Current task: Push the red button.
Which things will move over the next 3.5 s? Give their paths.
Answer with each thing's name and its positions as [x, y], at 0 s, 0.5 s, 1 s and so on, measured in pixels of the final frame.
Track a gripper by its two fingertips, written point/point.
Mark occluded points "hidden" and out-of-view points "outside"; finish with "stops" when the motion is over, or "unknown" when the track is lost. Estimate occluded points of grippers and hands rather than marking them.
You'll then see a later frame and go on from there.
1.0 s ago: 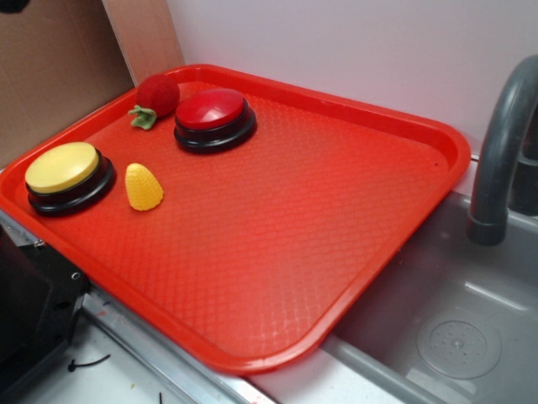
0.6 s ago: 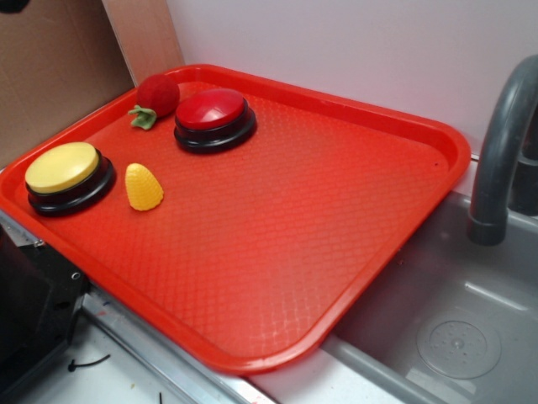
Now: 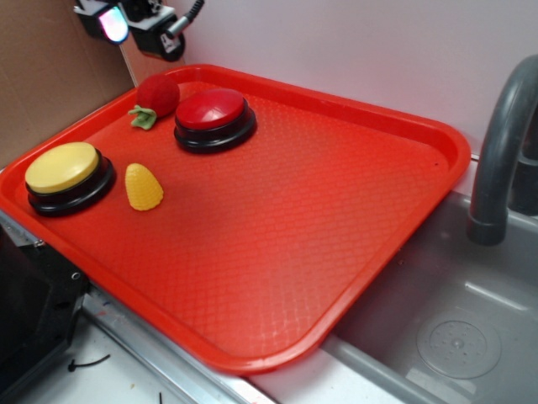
robot's right gripper: [125, 41]/[170, 52] [184, 77]/[223, 94] [196, 96]/[236, 114] [155, 57]/[196, 79] [126, 50]/[174, 66] [102, 28]/[155, 44] [93, 15]/[149, 29] [93, 7]/[150, 21]

